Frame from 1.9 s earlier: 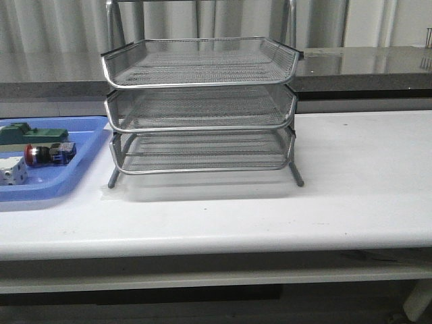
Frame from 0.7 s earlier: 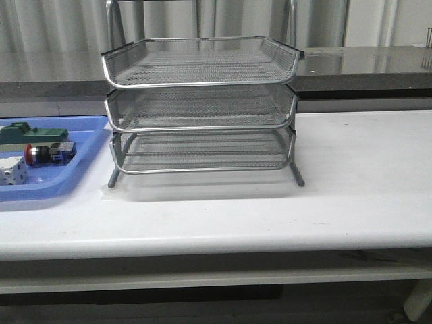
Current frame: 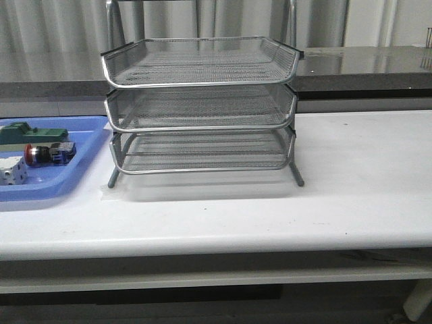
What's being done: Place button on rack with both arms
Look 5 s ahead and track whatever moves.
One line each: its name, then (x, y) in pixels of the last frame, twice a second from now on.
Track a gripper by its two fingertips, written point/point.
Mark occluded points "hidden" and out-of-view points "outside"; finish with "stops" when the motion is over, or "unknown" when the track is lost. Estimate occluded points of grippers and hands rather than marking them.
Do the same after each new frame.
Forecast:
silver mesh tray: (200, 108) (200, 108) (200, 108) (200, 108) (200, 108) (200, 108) (200, 108) (200, 108) (200, 108) (198, 114) (196, 126)
robot's right gripper: outside outside (404, 110)/(404, 110) (373, 92)/(404, 115) (308, 108)/(332, 132) (275, 107)/(293, 132) (255, 118)/(272, 140) (249, 119)/(264, 138) (252, 120)/(261, 134) (253, 137)/(261, 151) (263, 161)/(273, 177)

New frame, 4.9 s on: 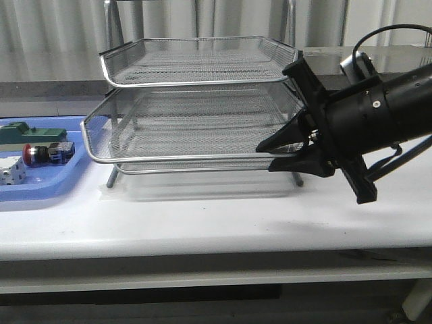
silver mesh tray: (196, 124) (195, 134) stops
robot's right gripper: (260, 155)/(270, 170) (272, 176)/(283, 192) (266, 174)/(288, 203) (277, 140)/(302, 169) (308, 163)/(342, 185) (418, 154)/outside outside outside outside stops

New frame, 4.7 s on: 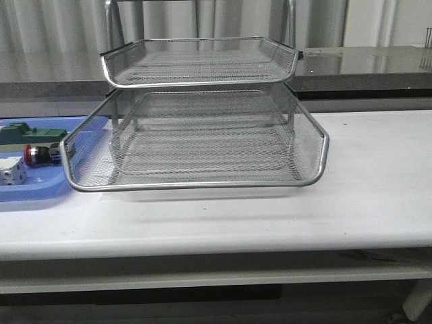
robot's left gripper: outside outside outside outside outside outside/(23, 74) (28, 90)/(46, 104) (55, 125)/(68, 140) (54, 137)/(66, 153) (52, 153)/(63, 169) (54, 157)/(62, 167)

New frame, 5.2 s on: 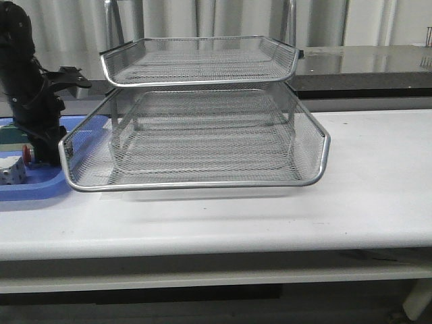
red push button switch: (49, 155) (35, 100) (30, 57) (32, 22) (77, 23) (187, 76) (187, 119) (192, 131) (197, 143) stops
robot's left gripper: (53, 157)/(60, 167) (42, 118)/(51, 125) (13, 19)/(26, 27) outside outside (195, 75)/(204, 83) (198, 121)/(206, 131) (200, 123)/(208, 132) (199, 120)/(212, 135) (194, 77)/(211, 88) outside

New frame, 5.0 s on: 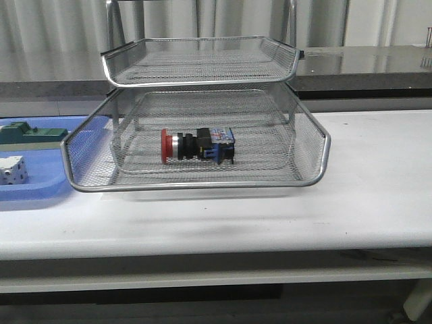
robot's right gripper: outside outside outside outside outside outside outside outside outside (337, 159)/(337, 159) (250, 231)/(250, 231)

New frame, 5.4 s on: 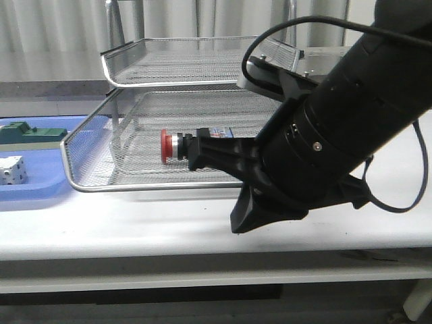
red push button switch: (198, 145) (200, 128) (201, 115) (202, 107) stops
silver mesh tray: (195, 138) (196, 126) (199, 115) (200, 108) stops
robot's right gripper: (238, 228)/(238, 228) (236, 193)/(236, 193) (234, 148)/(234, 148) (232, 146)/(232, 146) (251, 126)/(251, 126) (339, 75)/(339, 75) outside outside outside outside outside

